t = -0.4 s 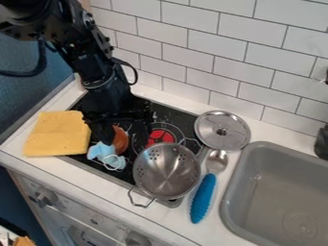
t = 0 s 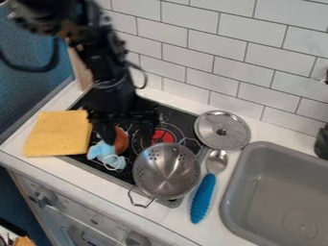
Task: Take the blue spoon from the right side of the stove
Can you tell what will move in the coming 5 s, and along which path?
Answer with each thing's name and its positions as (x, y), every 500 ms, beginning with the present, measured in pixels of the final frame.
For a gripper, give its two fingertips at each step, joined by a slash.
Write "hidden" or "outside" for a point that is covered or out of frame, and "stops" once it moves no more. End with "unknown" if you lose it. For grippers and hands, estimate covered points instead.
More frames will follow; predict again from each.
blue-handled spoon: (208, 186) (208, 186) (208, 186) (208, 186) (208, 186) (208, 186) (205, 185) (204, 188) (202, 180) (132, 168) (80, 174)
steel colander: (166, 171) (166, 171) (166, 171) (165, 171) (165, 170) (155, 154) (152, 148) (149, 147) stops
black robot gripper: (110, 144)/(146, 146) (145, 172)/(185, 179) (180, 199)/(224, 212) (190, 212)/(234, 226) (185, 215)/(226, 228) (178, 205)/(213, 214) (190, 200)/(211, 204) (189, 202)/(211, 206) (190, 192)/(212, 196) (120, 181)/(147, 179) (70, 190)/(97, 182)

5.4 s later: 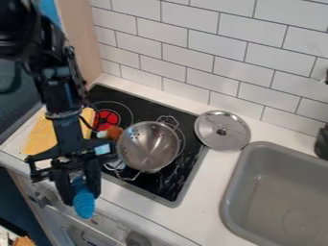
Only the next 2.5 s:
blue-handled spoon: (80, 185) (103, 168) (117, 145) (113, 154) (109, 163) (106, 170)
black robot gripper: (69, 204)/(95, 198) (95, 185)/(119, 178) (110, 160)/(132, 153) (106, 170)/(128, 162) (102, 180)/(124, 172) (98, 188)/(121, 180)

